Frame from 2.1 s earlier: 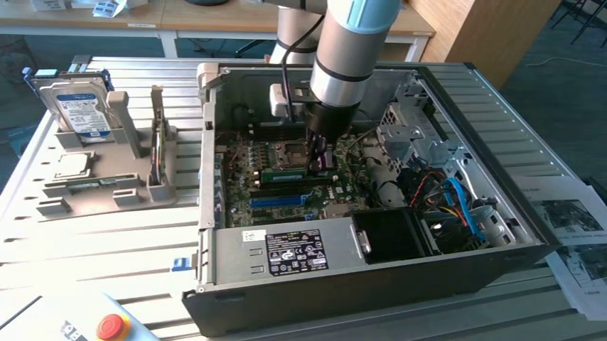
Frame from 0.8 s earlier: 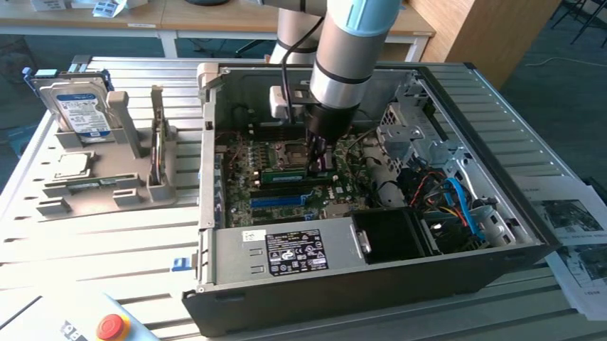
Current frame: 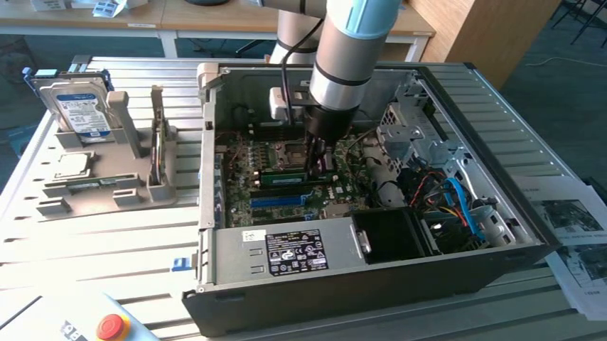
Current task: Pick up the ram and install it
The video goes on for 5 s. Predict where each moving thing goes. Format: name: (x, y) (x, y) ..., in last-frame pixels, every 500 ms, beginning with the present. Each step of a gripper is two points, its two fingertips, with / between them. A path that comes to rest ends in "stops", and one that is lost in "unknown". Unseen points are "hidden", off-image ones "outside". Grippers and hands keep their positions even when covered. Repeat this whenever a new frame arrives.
gripper: (309, 173)/(310, 180) (309, 171)/(310, 181) (309, 171)/(310, 181) (309, 170)/(311, 180) (309, 167)/(312, 177) (311, 163)/(313, 172) (312, 156)/(314, 165) (314, 148)/(316, 157) (315, 143)/(317, 152) (316, 138)/(318, 148) (317, 133)/(319, 143)

